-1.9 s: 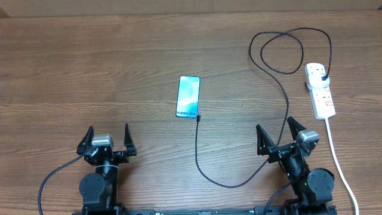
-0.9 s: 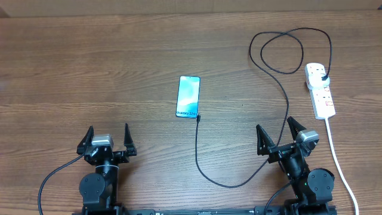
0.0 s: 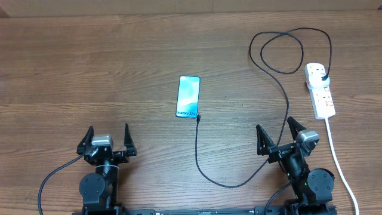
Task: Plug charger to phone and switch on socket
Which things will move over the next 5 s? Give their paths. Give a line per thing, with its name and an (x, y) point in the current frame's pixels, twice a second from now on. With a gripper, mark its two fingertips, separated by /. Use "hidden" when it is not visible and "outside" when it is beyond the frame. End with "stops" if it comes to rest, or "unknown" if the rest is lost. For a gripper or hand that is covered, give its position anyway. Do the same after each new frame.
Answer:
robot's left gripper: (91, 127)/(124, 124) (92, 127)/(124, 124) (121, 126)/(139, 125) (121, 119)/(136, 129) (103, 117)/(133, 122) (122, 96)/(149, 95) (128, 99)/(155, 97) (139, 101)/(169, 98) (153, 102)/(181, 100) (159, 85)/(186, 86) (148, 83)/(181, 80)

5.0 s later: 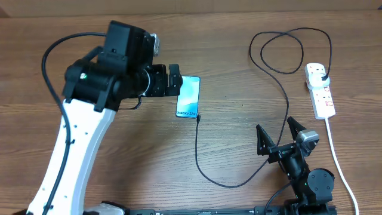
robot's left gripper: (148, 83)/(181, 80) (143, 83)/(176, 77) (155, 91)/(188, 85) (163, 95)/(196, 95) (171, 94)/(203, 94) (171, 91)/(204, 86) (172, 87)/(203, 79) (177, 93)/(207, 87) (182, 94)/(210, 90) (183, 91)/(212, 90) (184, 89)/(212, 89)

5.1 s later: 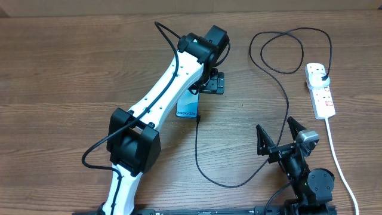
robot's left gripper: (184, 88)/(213, 89) (185, 87)/(214, 87) (185, 82)/(213, 82) (187, 84)/(216, 85) (188, 86)/(216, 87) (185, 87)/(213, 88) (178, 82)/(205, 79) (178, 82)/(205, 81) (179, 90)/(206, 90) (176, 90)/(202, 92) (175, 89)/(201, 90)

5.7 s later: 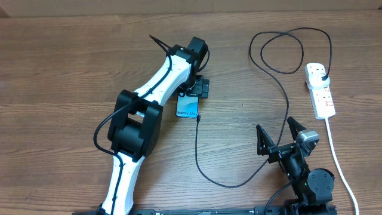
blue-screen smartphone: (188, 97) (188, 97) (188, 97) (188, 97) (187, 97) (187, 97) (187, 100) (187, 99) (179, 96) stops
robot's left gripper: (173, 91)/(199, 92) (173, 93)/(198, 94) (173, 93)/(198, 94) (175, 92)/(198, 94) (175, 92)/(197, 93) (175, 93)/(197, 94) (175, 96)/(196, 97) (177, 94)/(196, 95) (167, 91)/(188, 91) (167, 89)/(191, 88) (168, 91)/(188, 91)

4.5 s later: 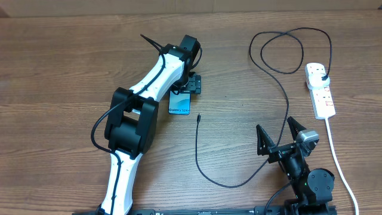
blue-screen smartphone: (180, 94) (179, 95) (181, 96) (188, 87) (192, 72) (186, 65) (177, 63) stops
robot's left gripper: (167, 89)/(191, 88) (168, 91)/(188, 91) (168, 92)/(188, 92) (184, 93)/(200, 83) (191, 79)/(196, 60) (185, 75)/(187, 53) (177, 71)/(178, 50) stops
robot's right gripper: (260, 126)/(288, 118) (260, 126)/(288, 118) (260, 126)/(288, 118) (260, 126)/(288, 118) (260, 126)/(288, 118) (260, 126)/(288, 118) (260, 126)/(288, 118) (252, 132)/(274, 117) (264, 113)/(293, 108) (221, 97)/(250, 93) (186, 85)/(215, 75)

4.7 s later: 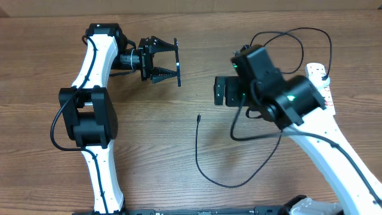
blue-screen smartphone: (177, 63) (177, 63) (177, 63) (177, 63) (177, 63) (177, 63) (177, 63) (177, 63) (177, 63) (189, 53) (186, 61)
robot's right gripper: (219, 88)/(252, 87) (194, 78)/(226, 74) (165, 82)/(197, 76) (163, 75)/(194, 71) (172, 74)/(188, 71) (172, 73)/(184, 71) (172, 72)/(183, 71) (175, 71)/(184, 70) (178, 70)/(181, 70) (184, 66)/(184, 66) (185, 69)/(185, 70)

